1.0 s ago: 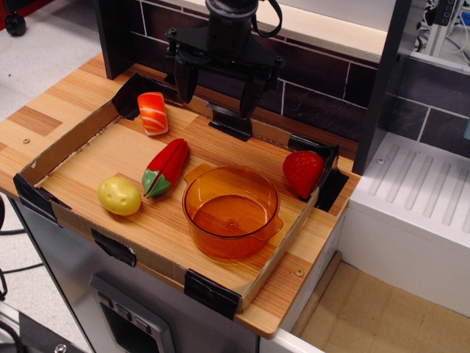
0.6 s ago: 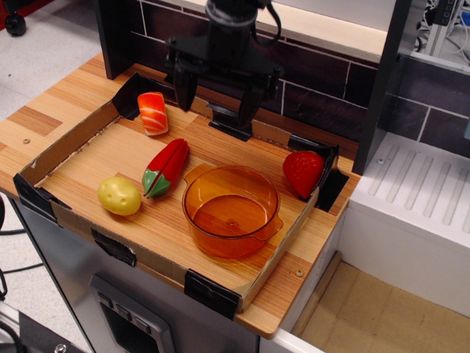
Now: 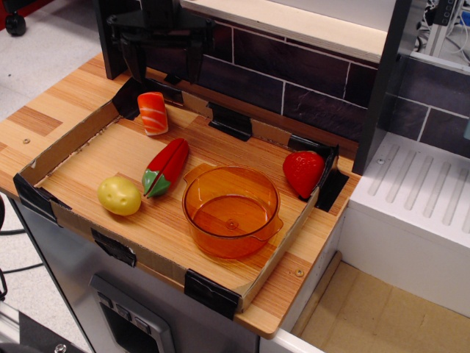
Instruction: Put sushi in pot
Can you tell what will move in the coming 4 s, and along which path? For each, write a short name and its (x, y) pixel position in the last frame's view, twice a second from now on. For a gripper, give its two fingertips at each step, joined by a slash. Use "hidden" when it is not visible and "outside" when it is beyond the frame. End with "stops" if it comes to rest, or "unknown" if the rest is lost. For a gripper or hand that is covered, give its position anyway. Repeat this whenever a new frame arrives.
salmon sushi piece: (153, 113) (153, 113) (153, 113) (152, 108) (142, 88) (203, 158) (218, 183) (229, 203) (225, 201)
black robot gripper: (140, 82)/(194, 84) (124, 104)/(174, 105) (133, 121)/(176, 123) (136, 122)/(170, 124) (124, 102)/(164, 104) (180, 168)/(224, 176) (185, 189)/(241, 202) (190, 193)/(256, 209) (191, 127)/(261, 139)

